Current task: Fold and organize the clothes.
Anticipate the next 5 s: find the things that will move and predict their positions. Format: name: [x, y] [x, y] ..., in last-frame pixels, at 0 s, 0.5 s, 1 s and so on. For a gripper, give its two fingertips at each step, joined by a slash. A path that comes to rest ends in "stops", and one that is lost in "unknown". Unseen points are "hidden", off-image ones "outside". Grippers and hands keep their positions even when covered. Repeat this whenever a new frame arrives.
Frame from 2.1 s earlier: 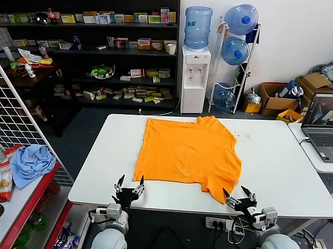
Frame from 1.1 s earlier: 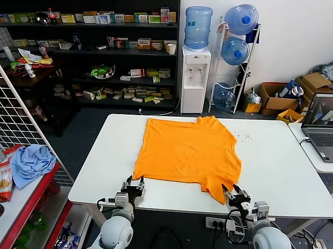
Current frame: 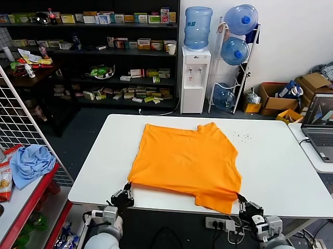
orange T-shirt: [188, 163] [190, 163] [189, 158] [188, 154] [188, 155] [188, 155] [189, 157] [189, 160] [189, 162] [188, 169] [188, 169]
robot's left gripper: [130, 181]/[131, 181] [129, 179]/[130, 179] [132, 167]/[133, 167] [133, 157]/[134, 157] [127, 167]/[137, 168] [124, 172]/[142, 174] [128, 169]/[140, 170] [133, 173]/[135, 173] [133, 182]/[134, 182] [131, 190]/[133, 190] [126, 181]/[140, 184]
robot's right gripper: [240, 196]/[239, 196] [243, 188]/[242, 188] [240, 168]/[238, 168] [234, 159]/[232, 160] [243, 168]/[231, 171] [248, 179]/[230, 183] [244, 182]/[235, 184] [243, 185]/[242, 185] [246, 189]/[245, 189] [248, 198]/[243, 200] [255, 186]/[238, 190]

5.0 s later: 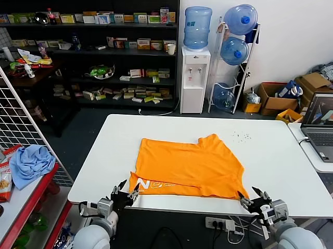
orange T-shirt: [188, 169] [188, 169] [188, 169] [188, 169] [188, 169] [187, 169] [186, 170] [185, 171] [184, 176] [183, 179] [183, 179]
robot's left gripper: [126, 182]/[139, 185] [132, 158]/[150, 162] [139, 141]/[156, 144] [141, 136]/[156, 137] [137, 140]/[152, 141] [139, 142]/[149, 142] [143, 142]/[144, 143] [137, 145]/[138, 145] [132, 155]/[133, 155] [130, 173]/[133, 174] [121, 174]/[134, 176]
robot's right gripper: [254, 188]/[239, 192] [256, 163]/[237, 165] [247, 145]/[230, 146] [237, 141]/[222, 140] [226, 142]/[213, 142] [218, 141]/[214, 141] [219, 140]/[218, 140] [228, 144]/[227, 144] [234, 161]/[233, 161] [233, 177]/[229, 178] [237, 176]/[222, 180]

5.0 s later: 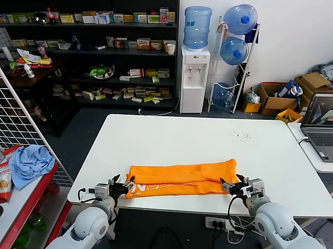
orange T-shirt: [183, 179] [183, 179] [176, 178] [159, 176] [159, 175] [163, 174] [168, 175] [172, 176] stops
robot's left gripper: [120, 175]/[134, 176] [123, 180]/[135, 180] [131, 180]/[133, 180] [117, 170]/[118, 170] [98, 160]/[99, 160] [133, 161]/[134, 161] [170, 165]/[171, 165] [192, 168]/[198, 168] [183, 165]/[201, 166] [149, 164]/[166, 167] [139, 171]/[154, 173]
robot's right gripper: [237, 176]/[221, 180] [237, 178]/[218, 182] [235, 179]/[217, 183] [235, 177]/[217, 181] [238, 173]/[219, 176] [248, 167]/[228, 169] [255, 169]/[234, 170] [254, 167]/[234, 168] [252, 167]/[231, 169] [248, 171]/[228, 174] [249, 173]/[230, 176]

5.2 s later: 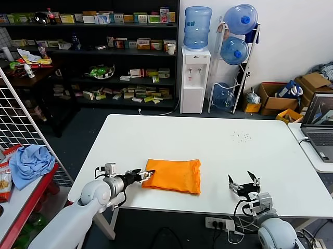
orange T-shirt: [172, 176] [173, 176] [175, 177] [153, 171] [113, 163] [88, 158] [68, 153] [83, 154] [100, 160] [144, 162] [173, 162]
robot's left gripper: [140, 172]/[155, 173] [148, 175]/[160, 175] [155, 177]/[159, 178] [142, 169]/[144, 169] [101, 161]/[103, 161] [62, 147]/[63, 148] [47, 139]/[49, 140] [79, 146]/[81, 146] [113, 155]/[114, 156] [156, 161]/[158, 161] [187, 156]/[193, 156]
robot's right gripper: [249, 173]/[230, 176] [250, 172]/[231, 176] [249, 172]/[230, 176] [248, 171]/[228, 175] [240, 168]/[221, 171] [237, 164]/[218, 168] [235, 165]/[216, 168] [236, 168]/[217, 172] [240, 171]/[221, 175] [246, 172]/[227, 176] [253, 172]/[233, 177]

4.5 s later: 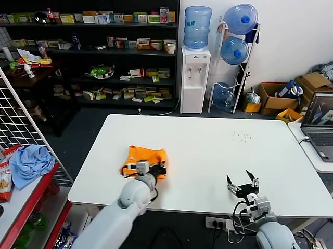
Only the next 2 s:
orange T-shirt: [144, 162] [173, 162] [175, 163] stops
robot's left gripper: [156, 161]/[158, 161] [187, 156]/[193, 156] [166, 149]/[181, 148] [129, 158]/[148, 161] [119, 159]/[138, 164]
robot's right gripper: [246, 172]/[227, 176] [253, 172]/[233, 177] [253, 168]/[232, 172] [254, 165]/[234, 167] [252, 161]/[231, 163]

